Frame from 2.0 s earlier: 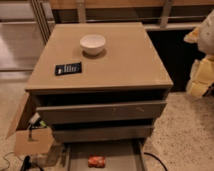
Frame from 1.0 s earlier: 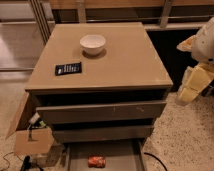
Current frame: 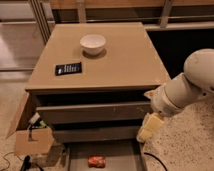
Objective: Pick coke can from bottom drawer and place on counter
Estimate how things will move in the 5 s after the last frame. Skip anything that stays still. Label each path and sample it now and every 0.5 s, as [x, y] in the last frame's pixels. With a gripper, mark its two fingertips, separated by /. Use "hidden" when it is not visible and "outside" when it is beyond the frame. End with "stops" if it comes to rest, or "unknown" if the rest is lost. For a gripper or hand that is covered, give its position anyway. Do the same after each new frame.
robot gripper: [144, 95]/[139, 140] [143, 95]/[139, 141] [141, 103]/[133, 149] [139, 113]/[129, 157] [140, 119]/[129, 159] [141, 125]/[130, 161] [137, 125]/[126, 161] [130, 130]/[120, 164] [117, 135]/[109, 168] [116, 135]/[108, 168] [115, 139]/[107, 168]

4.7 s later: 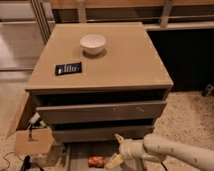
robot gripper: [115, 135]/[107, 167] [114, 142]/[107, 169] [114, 149]/[107, 170] [113, 153]/[108, 170] [112, 150]/[106, 170] [108, 145]/[102, 170] [105, 142]/[101, 170] [103, 141]/[101, 170] [102, 141]/[102, 170] [102, 142]/[101, 170] [101, 145]/[100, 170]

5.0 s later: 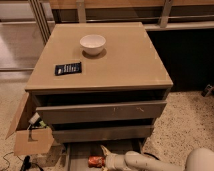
robot gripper: [101, 145]/[100, 170] [100, 145]/[100, 170] [100, 146]/[99, 170] [100, 147]/[99, 170] [100, 147]/[99, 170] [99, 150]/[98, 170] [96, 156]/[94, 168] [96, 156]/[94, 168] [97, 156]/[94, 168] [97, 155]/[95, 168] [100, 154]/[99, 168]

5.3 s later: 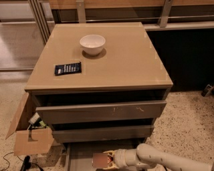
red coke can: [103, 160] [108, 158] [109, 156] [107, 157] [109, 154] [109, 148] [113, 141] [120, 128] [126, 115] [128, 98] [130, 80]
robot gripper: [103, 153]/[103, 168] [108, 150]/[108, 165] [108, 148]/[109, 164] [106, 149]/[107, 166] [107, 145]/[109, 163] [108, 138]/[108, 156] [111, 131]/[112, 151] [118, 118]/[118, 138] [125, 104]/[124, 125] [127, 87]/[127, 107] [129, 69]/[130, 89]

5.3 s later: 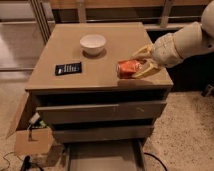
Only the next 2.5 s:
red coke can: [132, 69] [134, 65] [134, 64] stops
robot gripper: [131, 57]/[132, 76] [135, 55]/[133, 72] [137, 54]/[133, 70] [137, 53]/[132, 69] [137, 52]/[132, 67] [144, 44]/[136, 78]

